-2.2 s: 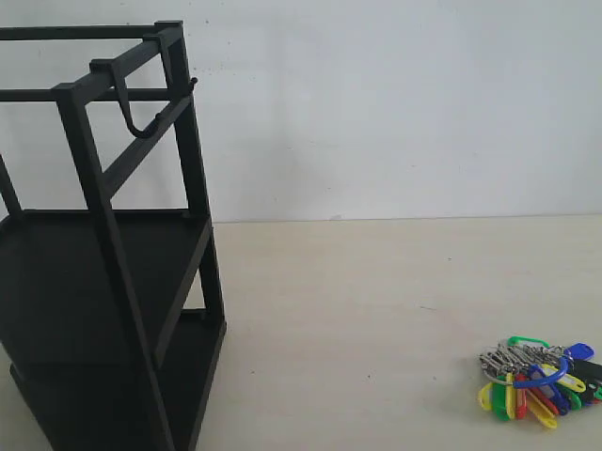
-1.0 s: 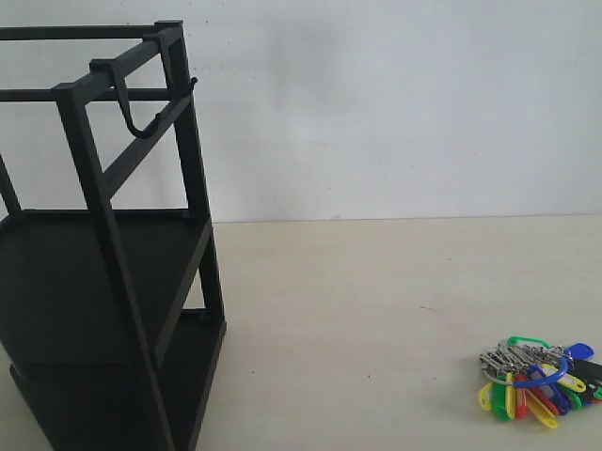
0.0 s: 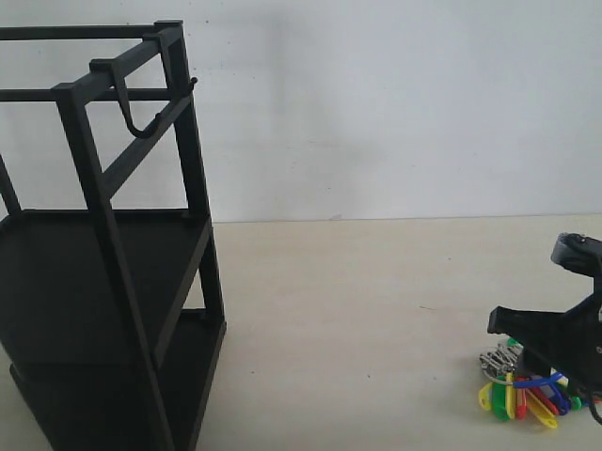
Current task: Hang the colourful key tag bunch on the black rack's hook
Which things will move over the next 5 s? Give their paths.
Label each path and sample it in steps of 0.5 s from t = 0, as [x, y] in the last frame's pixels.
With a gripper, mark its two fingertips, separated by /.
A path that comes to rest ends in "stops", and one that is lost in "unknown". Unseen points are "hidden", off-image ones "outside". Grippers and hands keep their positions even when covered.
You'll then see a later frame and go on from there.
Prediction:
colourful key tag bunch: [540, 380] [533, 376] [528, 373] [524, 372] [506, 365] [485, 331] [447, 242] [405, 247] [363, 252] [296, 241] [191, 206]
robot's right gripper: [526, 371]/[579, 389] [514, 370]/[563, 390] [508, 359]/[555, 379] [514, 359]/[548, 375] [529, 366]/[533, 368] [538, 308]/[542, 309] [495, 203]/[500, 202] [459, 208]/[464, 207] [428, 201]/[433, 199] [341, 170]/[347, 169] [198, 113]/[205, 112]

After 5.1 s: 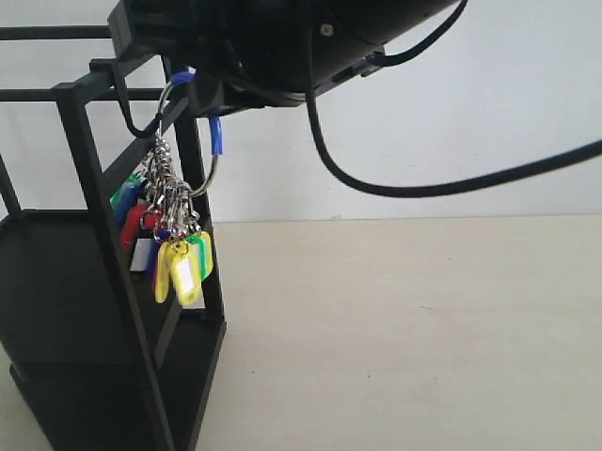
colourful key tag bunch: [170, 199] [180, 227] [174, 232] [166, 234] [161, 240] stops
robot's right gripper: [190, 103]/[197, 103] [159, 132]/[166, 132] [134, 129]/[161, 130] [127, 109]/[191, 108] [238, 149]/[291, 141] [365, 312]/[365, 312] outside [456, 409]/[456, 409] outside outside outside

